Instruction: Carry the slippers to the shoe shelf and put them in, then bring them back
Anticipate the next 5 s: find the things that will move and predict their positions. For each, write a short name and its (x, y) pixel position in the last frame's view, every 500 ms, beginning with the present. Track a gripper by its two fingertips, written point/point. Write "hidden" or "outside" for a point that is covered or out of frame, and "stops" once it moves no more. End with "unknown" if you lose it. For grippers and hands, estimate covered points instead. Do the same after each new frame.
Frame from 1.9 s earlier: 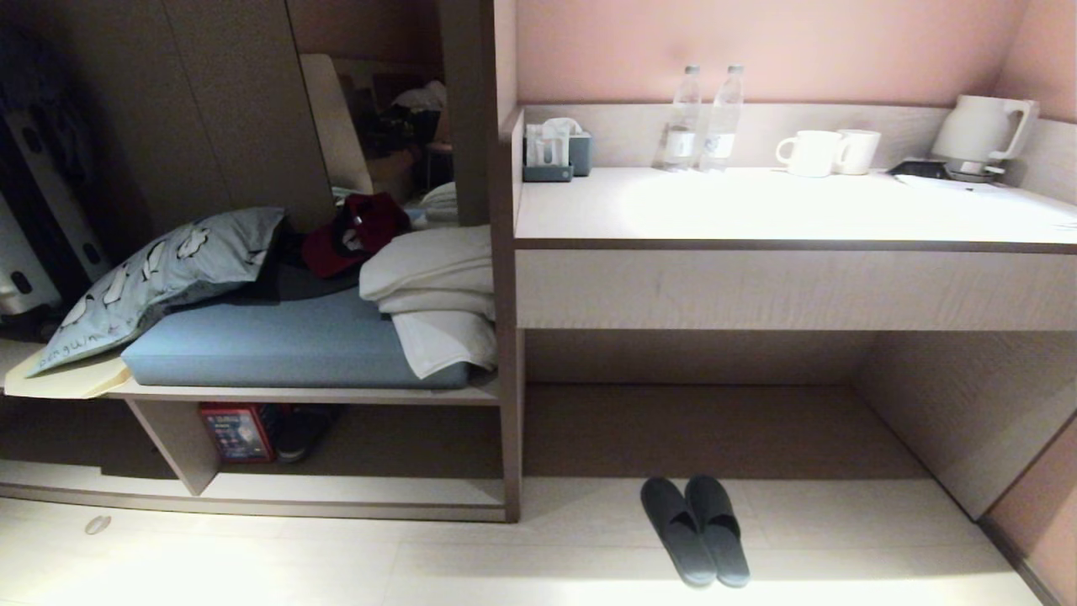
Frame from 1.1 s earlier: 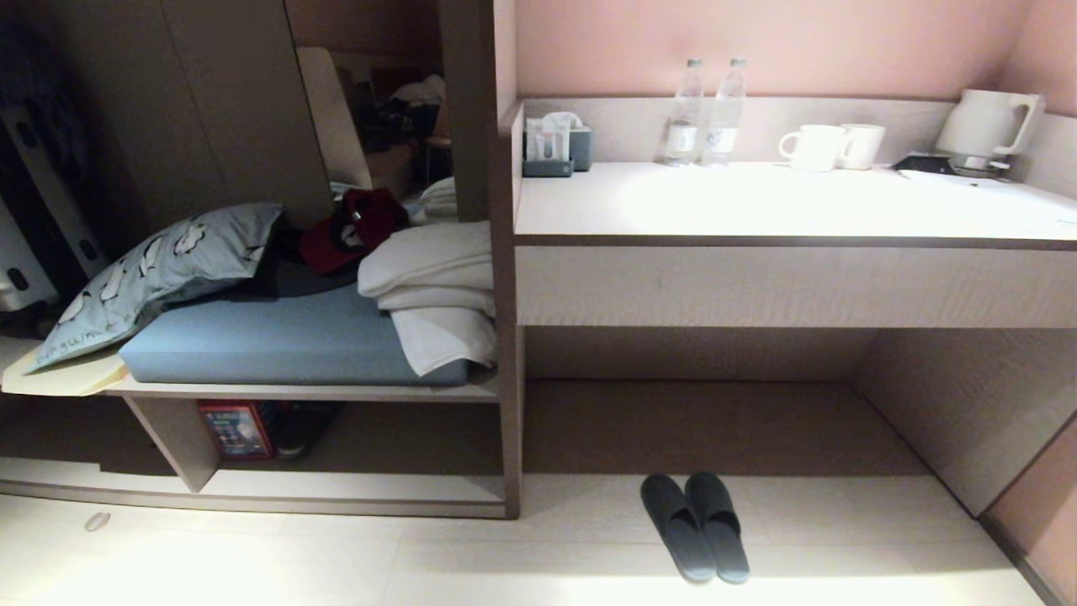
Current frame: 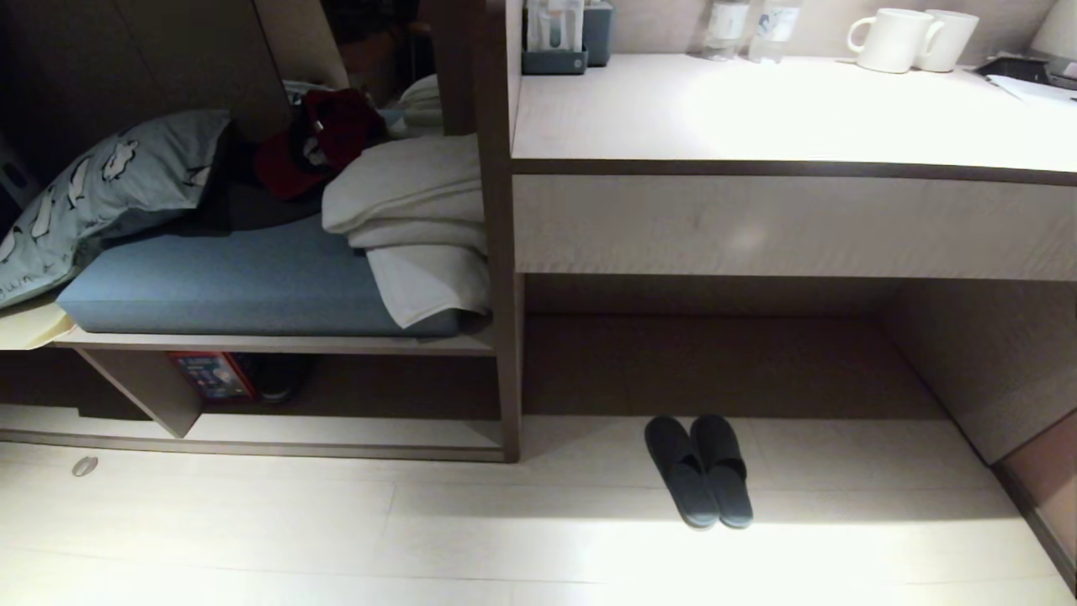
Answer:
dark slipper: (680, 470) (685, 444) (689, 419) (695, 394) (704, 369) (715, 343) (728, 318) (745, 291) (771, 261) (802, 231) (823, 211)
dark slipper: (722, 470) (727, 444) (733, 419) (742, 394) (754, 369) (769, 343) (788, 318) (812, 291) (846, 261) (886, 231) (912, 211)

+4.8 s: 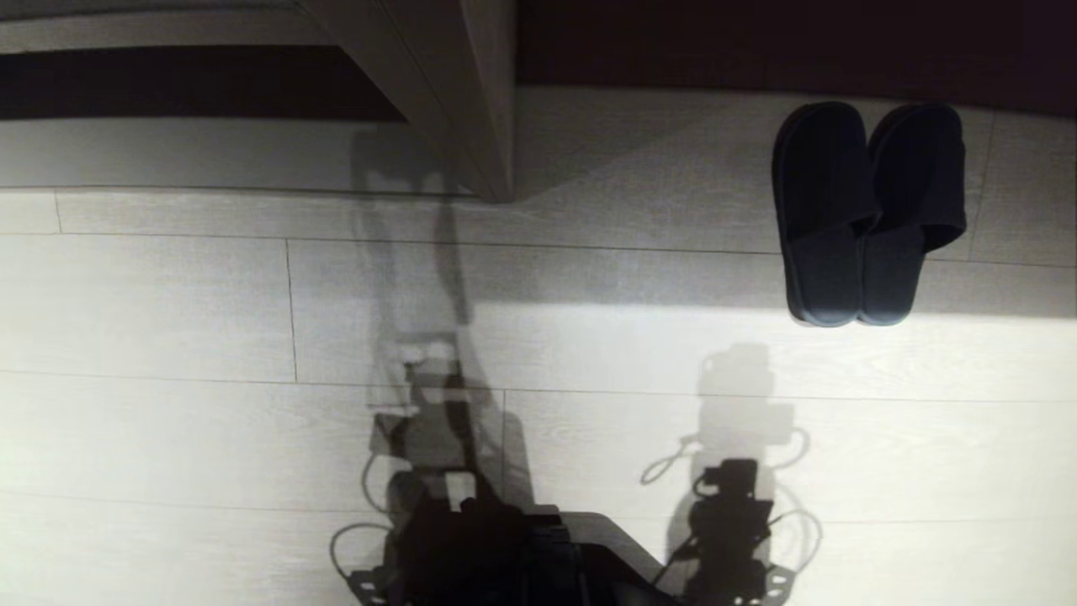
robot's right gripper: outside outside outside outside outside outside outside outside (1066, 457)/(1070, 457) (982, 437)/(985, 437) (962, 388)/(965, 388)

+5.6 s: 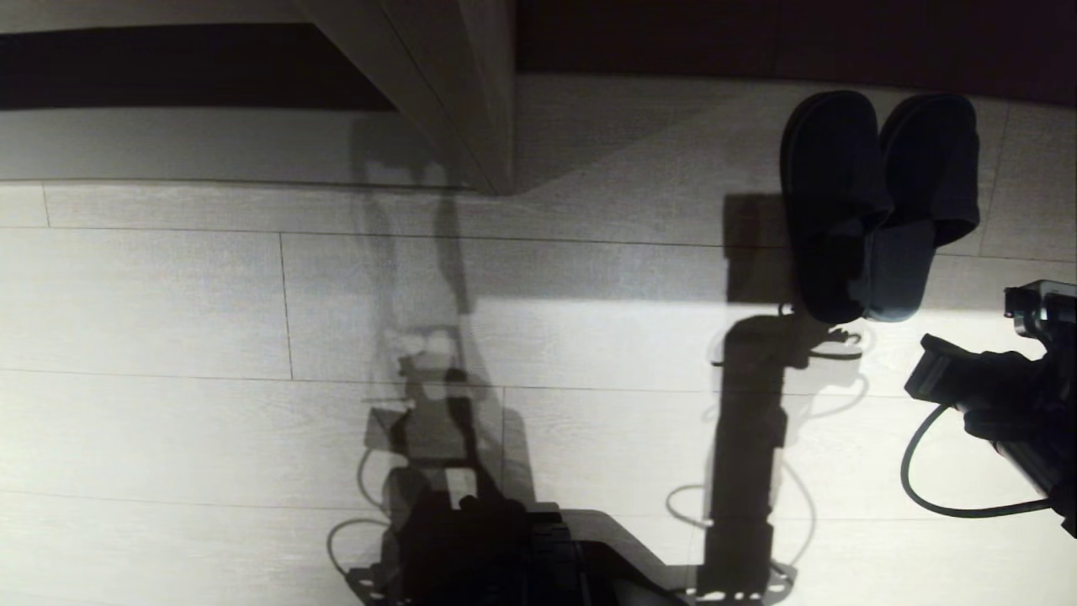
robot's right gripper: (932, 349)/(935, 349) (903, 332)/(942, 339) (888, 311)/(961, 326) (875, 289)/(957, 307) (866, 258)/(946, 279) (855, 257)/(934, 278) (857, 244)/(936, 265) (856, 220)/(933, 238) (850, 210)/(927, 226) (845, 197)/(921, 210) (843, 193)/(919, 206)

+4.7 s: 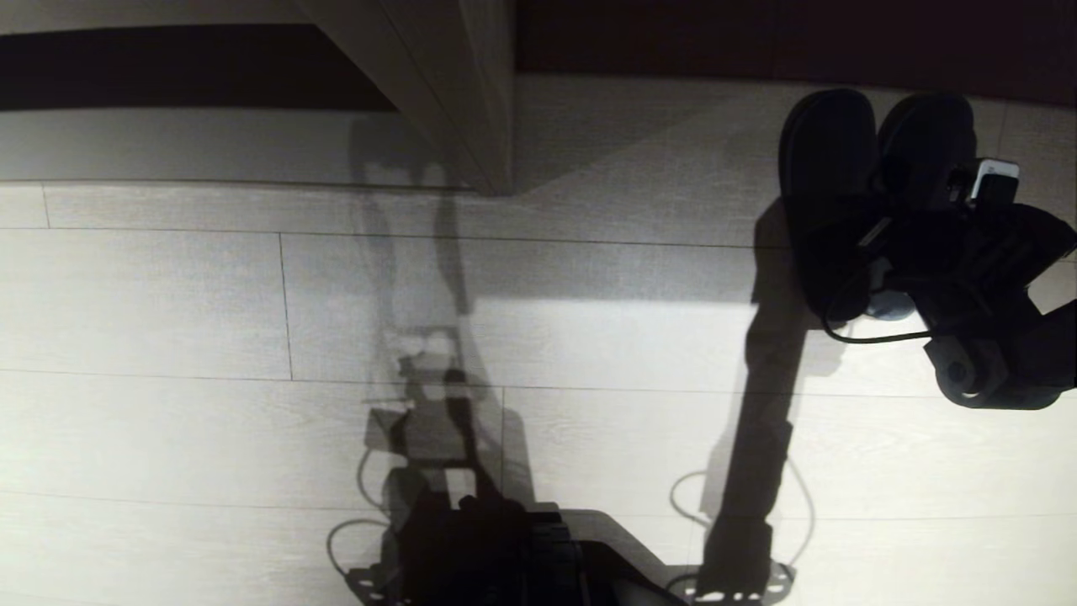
dark slipper: (830, 204) (839, 205) (848, 205) (875, 204) (907, 201) (954, 221) (1005, 319) (1032, 443) (1035, 512) (1047, 548) (1052, 569)
dark slipper: (917, 205) (925, 207) (932, 209) (957, 216) (988, 219) (1035, 242) (1065, 303) hidden hidden hidden hidden
robot's right gripper: (844, 195)/(920, 208) (843, 192)/(919, 205) (874, 193)/(917, 201) (909, 192)/(912, 193) (943, 193)/(947, 193) (992, 195)/(996, 196) (1047, 283)/(1052, 283) outside outside outside outside

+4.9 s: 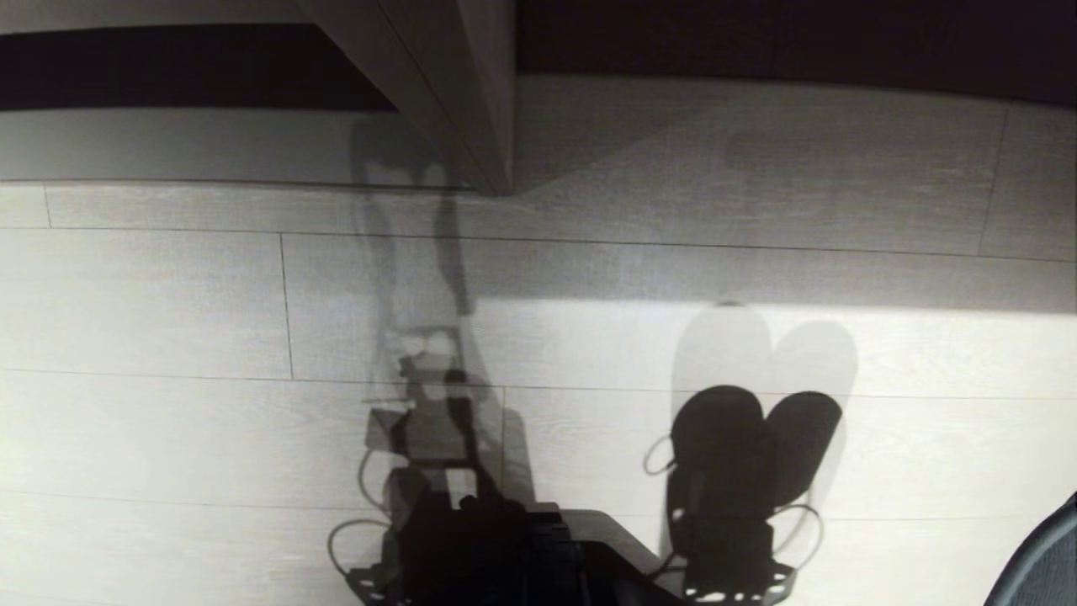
dark slipper: (1050, 566) (1066, 589) (1067, 591) stops

